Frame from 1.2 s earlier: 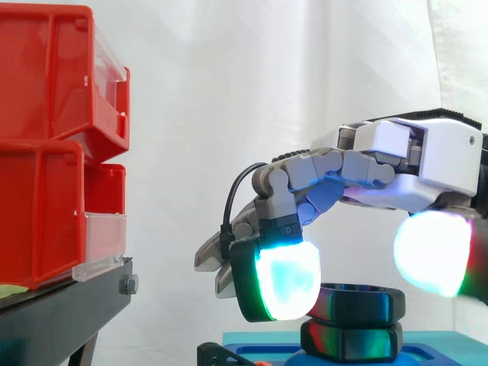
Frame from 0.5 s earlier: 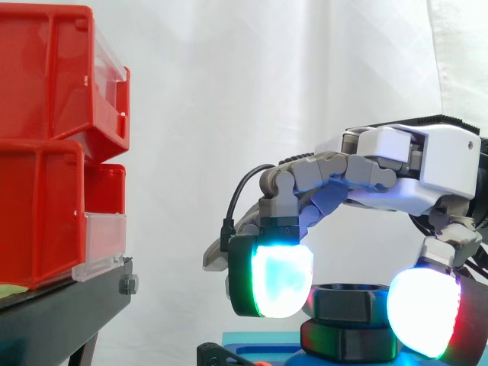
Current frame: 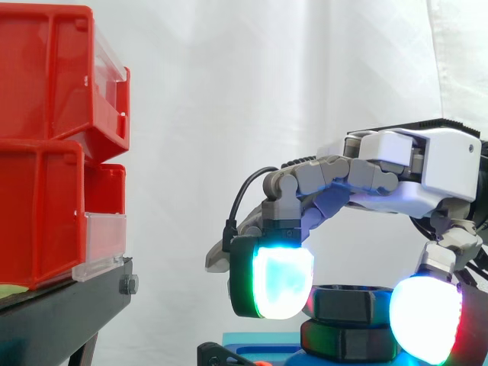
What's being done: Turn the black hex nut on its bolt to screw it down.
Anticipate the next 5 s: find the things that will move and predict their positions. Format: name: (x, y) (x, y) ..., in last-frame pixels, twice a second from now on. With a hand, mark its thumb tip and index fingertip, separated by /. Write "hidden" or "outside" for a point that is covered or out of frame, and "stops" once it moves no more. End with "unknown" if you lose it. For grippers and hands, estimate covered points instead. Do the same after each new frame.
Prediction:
five-fingered robot hand: (413, 347)/(288, 308) (410, 344)/(286, 308) (415, 352)/(284, 312) (411, 355)/(280, 319) (404, 350)/(275, 325) (405, 350)/(275, 327) (404, 350)/(276, 329) (403, 351)/(276, 329) (401, 342)/(263, 318) (391, 284)/(229, 267) (410, 228)/(257, 217)

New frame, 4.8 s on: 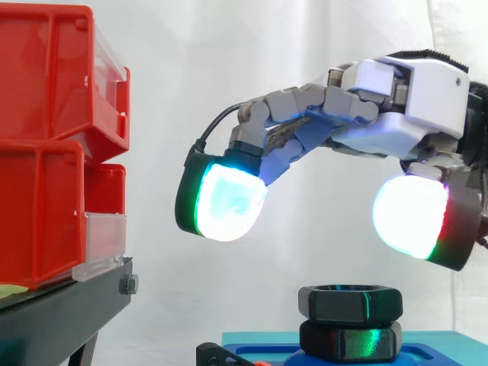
five-fingered robot hand: (396, 242)/(230, 232) (429, 208)/(296, 194) (462, 175)/(363, 157) (486, 154)/(418, 133) (486, 183)/(433, 167) (486, 203)/(444, 191) (486, 192)/(444, 176) (486, 187)/(445, 170) stops

